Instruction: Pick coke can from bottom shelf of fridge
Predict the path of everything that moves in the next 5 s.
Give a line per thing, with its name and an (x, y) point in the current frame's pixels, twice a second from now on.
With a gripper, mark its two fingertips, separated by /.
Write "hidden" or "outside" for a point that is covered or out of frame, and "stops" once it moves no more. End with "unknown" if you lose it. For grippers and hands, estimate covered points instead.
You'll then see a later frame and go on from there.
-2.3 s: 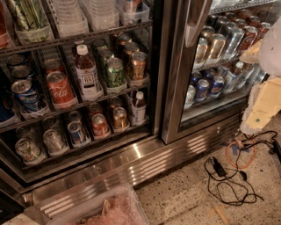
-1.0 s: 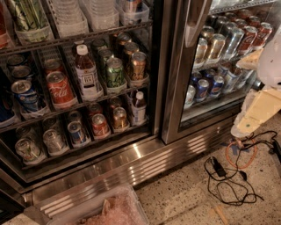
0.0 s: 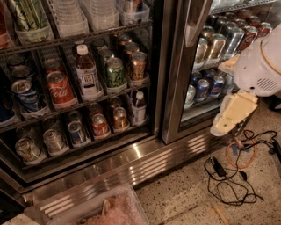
robot gripper with yellow fingers: (213, 134)/(219, 67) (199, 132)/(206, 69) (183, 133)/(191, 76) (172, 134)/(178, 81) (157, 133)/(165, 86) (154, 134)/(160, 87) (148, 143)/(153, 95) (139, 159)/(143, 111) (128, 173)/(130, 127) (127, 173)/(129, 129) (125, 176)/(129, 132)

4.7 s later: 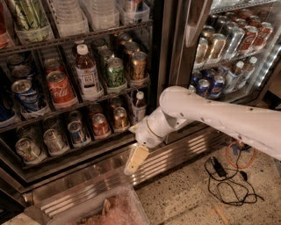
robot gripper with yellow fingers: (126, 174)/(129, 129) (124, 178)/(129, 134) (120, 178)/(128, 136) (114, 178)/(126, 135) (109, 177)/(125, 135) (106, 173)/(125, 133) (103, 170)/(125, 131) (100, 168)/(123, 130) (98, 167)/(122, 130) (95, 166)/(120, 129) (92, 163)/(118, 127)

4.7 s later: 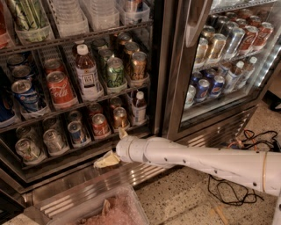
robot gripper with yellow fingers: (94, 166)/(119, 128) (91, 162)/(117, 126) (86, 160)/(114, 126) (84, 159)/(113, 125) (82, 156)/(111, 123) (80, 153)/(110, 122) (79, 152)/(110, 121) (79, 150)/(112, 121) (79, 148)/(112, 122) (80, 146)/(110, 122) (81, 142)/(108, 121)

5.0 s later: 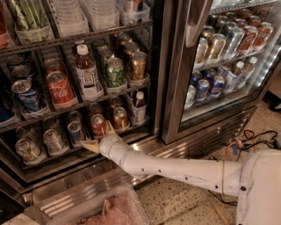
robot gripper with yellow fingers: (81, 142)/(108, 121) (81, 141)/(107, 121) (84, 139)/(108, 121) (85, 138)/(110, 121) (86, 134)/(109, 119) (87, 130)/(107, 117) stops

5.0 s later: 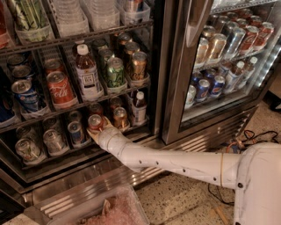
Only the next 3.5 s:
red coke can: (97, 125) (96, 124) (95, 126) (93, 129) (92, 132) (93, 134) (95, 136) (96, 137)
red coke can: (97, 114) (97, 114) (98, 117) (100, 121) (101, 125) stops
robot gripper with yellow fingers: (87, 129)/(105, 117) (86, 129)/(103, 116) (85, 132)/(101, 117) (83, 136)/(99, 120) (82, 140)/(97, 122) (84, 142)/(99, 124) (85, 144)/(100, 125) (86, 146)/(101, 127)

